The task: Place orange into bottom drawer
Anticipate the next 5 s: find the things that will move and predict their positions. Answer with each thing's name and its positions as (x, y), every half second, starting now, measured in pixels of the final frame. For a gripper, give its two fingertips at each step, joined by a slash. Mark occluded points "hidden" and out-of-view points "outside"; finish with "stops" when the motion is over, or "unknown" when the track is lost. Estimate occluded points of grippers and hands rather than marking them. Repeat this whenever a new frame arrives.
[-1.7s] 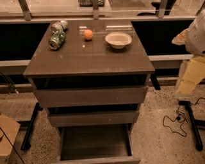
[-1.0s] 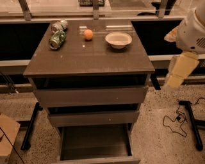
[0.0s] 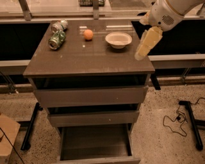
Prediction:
robot gripper: (138, 59)/(137, 53) (132, 57)/(132, 51) (114, 51)/(115, 46) (101, 48)/(102, 43) (91, 46)/(92, 41) (87, 45)/(88, 40) (80, 44)/(81, 40) (75, 45)/(76, 40) (75, 43)/(76, 38) (74, 41)/(76, 36) (76, 41)/(78, 36)

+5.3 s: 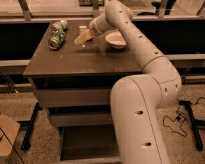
orange: (88, 35) (88, 35) (86, 35) (87, 33) (82, 29) (82, 28) (87, 29) (88, 35) (92, 47) (97, 59) (98, 72)
robot gripper: (76, 43)/(78, 37) (76, 43)/(78, 37) (78, 41)/(81, 34) (82, 38)/(82, 32) (79, 34)/(80, 28) (79, 35)/(80, 29) (84, 37)/(84, 30) (84, 44)/(85, 36) (87, 55)/(88, 48) (92, 67)/(93, 59) (94, 80)/(94, 72)

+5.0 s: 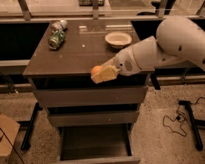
orange: (98, 72) (102, 93) (103, 100) (99, 106) (96, 113) (95, 120) (93, 127) (91, 131) (92, 138) (92, 144) (92, 145)
robot gripper: (94, 80)/(94, 72) (97, 99)/(98, 92) (99, 106)/(100, 99) (95, 112)/(96, 105) (93, 118)/(94, 112) (91, 124)/(92, 119) (90, 131)/(91, 125) (88, 134)/(89, 129) (89, 141)/(89, 136) (89, 146)/(90, 142) (90, 148)/(90, 144)

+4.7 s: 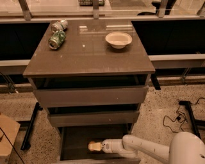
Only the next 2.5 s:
orange: (92, 145) (92, 145) (94, 144) (97, 144) stops
robot gripper: (89, 148)/(90, 144) (90, 147)/(90, 144) (91, 147)/(93, 143) (94, 145)/(95, 142) stops

